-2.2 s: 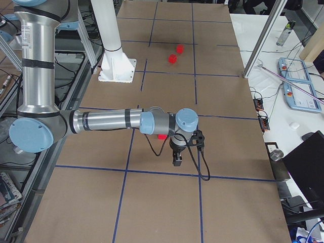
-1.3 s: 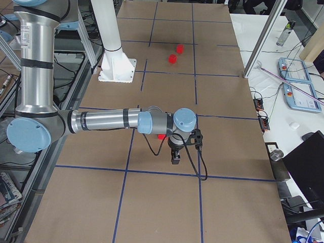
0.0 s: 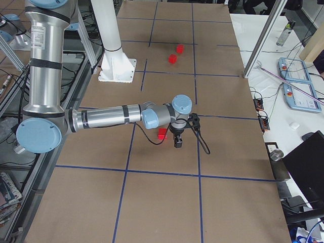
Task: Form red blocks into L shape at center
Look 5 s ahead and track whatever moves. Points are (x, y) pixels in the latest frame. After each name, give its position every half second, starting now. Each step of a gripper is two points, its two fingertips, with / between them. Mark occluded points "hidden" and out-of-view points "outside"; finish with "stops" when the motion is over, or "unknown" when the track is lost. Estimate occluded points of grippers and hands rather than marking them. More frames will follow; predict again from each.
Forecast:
red block: (163, 134) (163, 134) (163, 134) (164, 131) (166, 125) (169, 115) (170, 88) (170, 77) (170, 69) stops
robot's right gripper: (173, 126)/(176, 139) (167, 120)/(168, 133) (161, 125)/(162, 137) (158, 127)/(160, 139) (161, 130)/(162, 139) (167, 112)/(169, 119) (167, 82)/(168, 88) (167, 70)/(167, 75) (169, 66)/(168, 71) stops

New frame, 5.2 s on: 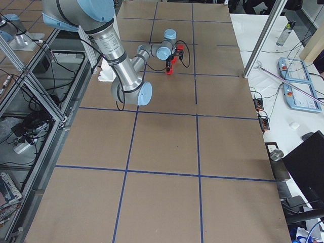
robot's left gripper: outside outside outside outside/(175, 2) (179, 15)/(175, 17) (174, 38)/(169, 40) (172, 49)/(167, 53) (172, 53)/(167, 58) (170, 56)/(165, 61) stops
robot's right gripper: (168, 67)/(168, 72) (168, 67)/(168, 72) (169, 64)/(168, 72) (172, 60)/(172, 68) (171, 62)/(171, 72) (172, 68)/(171, 78) (171, 74)/(171, 85) stops

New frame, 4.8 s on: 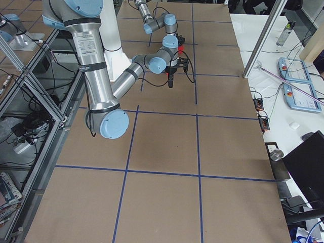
red block: hidden hidden (179, 64) (178, 67) (176, 69) stops
robot's left gripper: (170, 58)/(168, 62) (175, 59)/(172, 62) (179, 62)/(178, 66) (176, 65)/(176, 69) (173, 67)/(174, 71) (172, 68)/(172, 72) (171, 68)/(172, 72) (171, 68)/(171, 72) (171, 66)/(171, 73) (174, 59)/(174, 66) (183, 45)/(180, 51)

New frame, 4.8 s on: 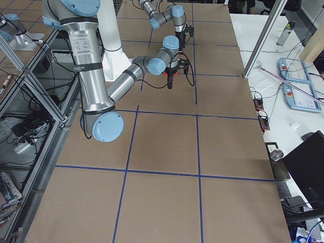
red block: (180, 49) (180, 49) (180, 49) (181, 48) (183, 48) (185, 47) (182, 51) (178, 55) (176, 58) (176, 61) (175, 64)
robot's left gripper: (180, 50)/(178, 56) (182, 42)/(180, 48) (179, 44)/(177, 49) (176, 46)/(175, 51) (178, 46)/(178, 50) (180, 46)/(182, 49) (173, 53)/(178, 55) (169, 57)/(175, 58) (169, 60)/(176, 59) (169, 61)/(176, 61) (169, 64)/(176, 64)

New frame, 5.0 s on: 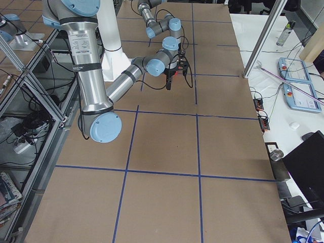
robot's left gripper: (169, 64)/(176, 64) (167, 65)/(173, 65) (166, 66)/(173, 65) (166, 66)/(173, 65) (165, 64)/(176, 64) (167, 57)/(178, 57) (169, 43)/(180, 46) (177, 28)/(184, 32) (180, 10)/(184, 15) outside/(178, 1) outside
robot's right gripper: (170, 78)/(169, 89) (170, 78)/(169, 89) (170, 78)/(169, 89) (170, 78)/(169, 89) (170, 77)/(168, 89) (170, 77)/(169, 88) (176, 83)/(173, 95) (182, 105)/(179, 118) (179, 124)/(178, 139) (169, 137)/(170, 154) (164, 141)/(166, 158)

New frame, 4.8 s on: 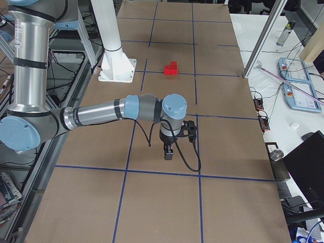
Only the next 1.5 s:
robot's right gripper: (166, 139)/(167, 157) (163, 143)/(164, 161) stops

